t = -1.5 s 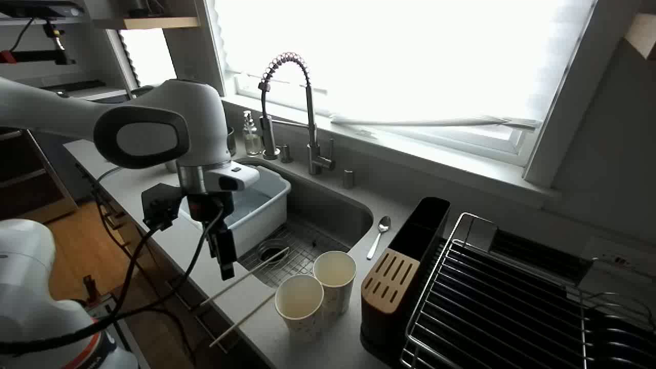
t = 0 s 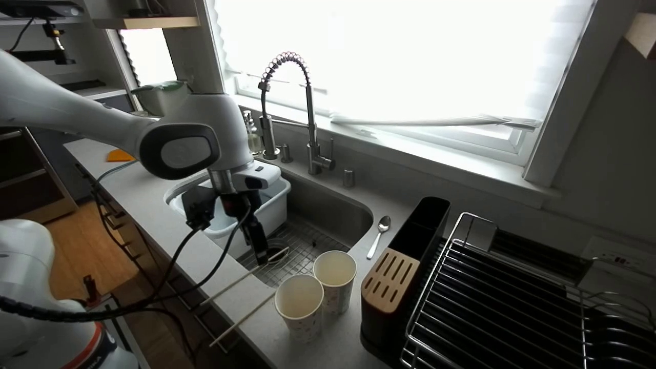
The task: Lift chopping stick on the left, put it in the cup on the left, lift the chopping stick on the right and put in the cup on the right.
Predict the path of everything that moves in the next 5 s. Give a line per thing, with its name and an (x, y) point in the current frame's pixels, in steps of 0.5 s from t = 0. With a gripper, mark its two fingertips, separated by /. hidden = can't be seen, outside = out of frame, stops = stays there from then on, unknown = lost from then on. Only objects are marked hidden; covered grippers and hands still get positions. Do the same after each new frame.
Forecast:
wooden chopstick: (245, 275) (245, 275) (245, 275) (245, 274) (252, 259) (258, 244) (265, 227) (266, 216) (301, 197) (317, 215) (323, 225)
gripper: (263, 263)/(252, 245) (271, 263)/(258, 245) (276, 269)/(264, 250) (275, 270)/(269, 261) (276, 264)/(275, 263) (289, 247)/(288, 245) (300, 212)/(300, 211) (300, 204)/(300, 203) (327, 187)/(328, 186) (332, 220)/(333, 218) (347, 218)/(349, 216)

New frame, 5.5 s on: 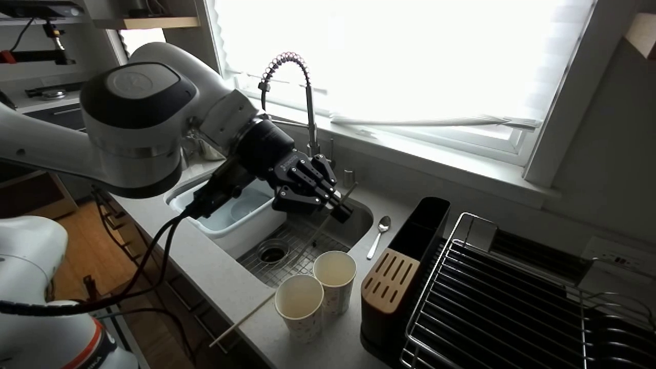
wooden chopstick: (323, 225) (329, 247) (327, 260) (326, 274) (328, 285) (326, 289) (324, 293) stops
gripper: (348, 216)/(349, 214) (354, 239)/(356, 237) (351, 256)/(352, 254) (350, 271)/(352, 268) (351, 285)/(353, 283) (349, 288)/(354, 281) (340, 297)/(360, 269) (342, 281)/(368, 244) (333, 230)/(353, 194) (309, 213)/(320, 181) (278, 220)/(281, 192)

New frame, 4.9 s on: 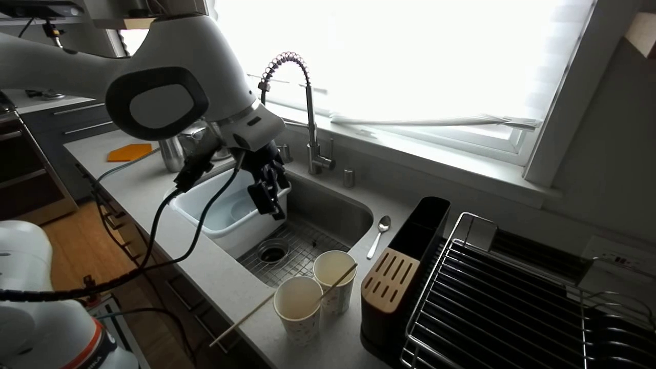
gripper: (283, 218)/(287, 189) (265, 230)/(265, 204) (261, 235)/(258, 209) (260, 261)/(250, 236) (275, 277)/(262, 253) (283, 283)/(270, 260) (286, 285)/(275, 266) (289, 290)/(277, 269) (290, 289)/(281, 275) (293, 291)/(282, 273) (293, 287)/(290, 282)

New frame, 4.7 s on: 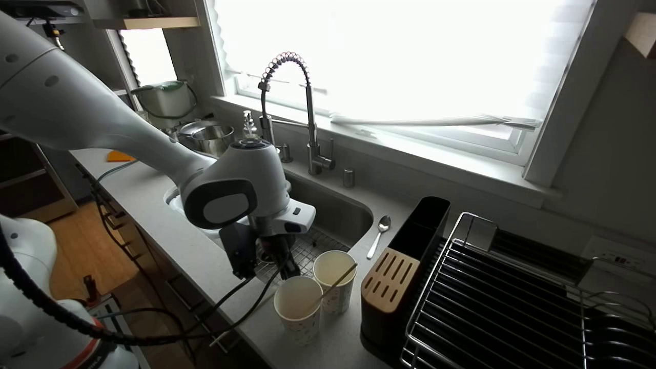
wooden chopstick: (256, 309) (258, 299) (260, 289) (267, 255) (274, 220) (305, 191) (319, 183) (336, 192) (351, 196) (358, 198) (358, 207)
gripper: (293, 290)/(286, 278) (292, 286)/(290, 284) (299, 273)/(297, 271) (307, 234)/(306, 233) (317, 197)/(316, 196) (348, 153)/(348, 152) (351, 150)/(351, 149) (368, 158)/(367, 156) (380, 166)/(379, 164) (386, 171)/(385, 168) (386, 173)/(386, 170)

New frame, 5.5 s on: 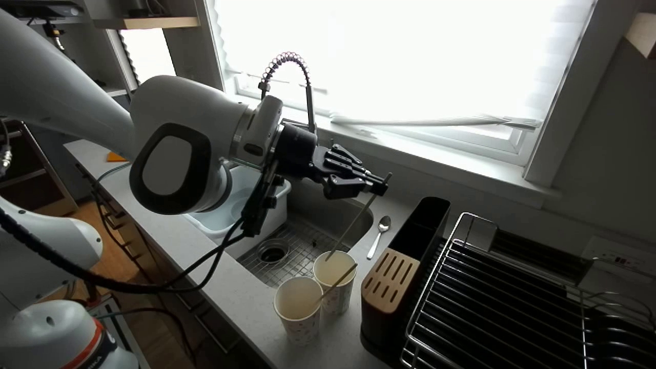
wooden chopstick: (358, 217) (359, 226) (358, 234) (357, 243) (356, 254) (354, 262) stops
gripper: (384, 191)/(383, 188) (382, 200)/(381, 198) (380, 210)/(380, 208) (380, 221)/(379, 218) (377, 234)/(377, 232) (377, 243)/(377, 241) (375, 242)/(375, 240) (374, 249)/(371, 235) (372, 249)/(368, 224) (375, 234)/(370, 210) (370, 228)/(366, 203)

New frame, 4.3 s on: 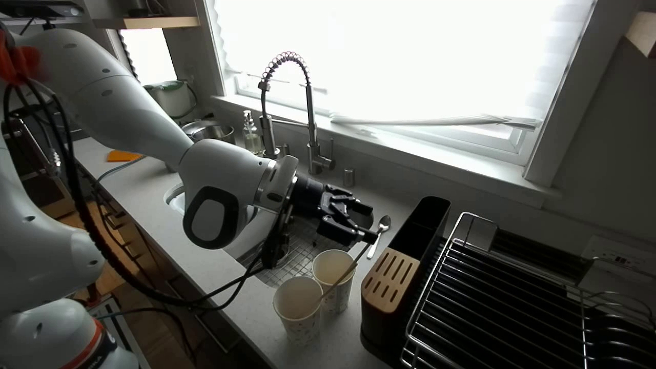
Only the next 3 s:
gripper: (375, 240)/(369, 216) (374, 229)/(368, 205) (358, 226)/(355, 199) (332, 235)/(334, 205) (312, 237)/(319, 202) (300, 247)/(312, 202) (299, 247)/(312, 202)

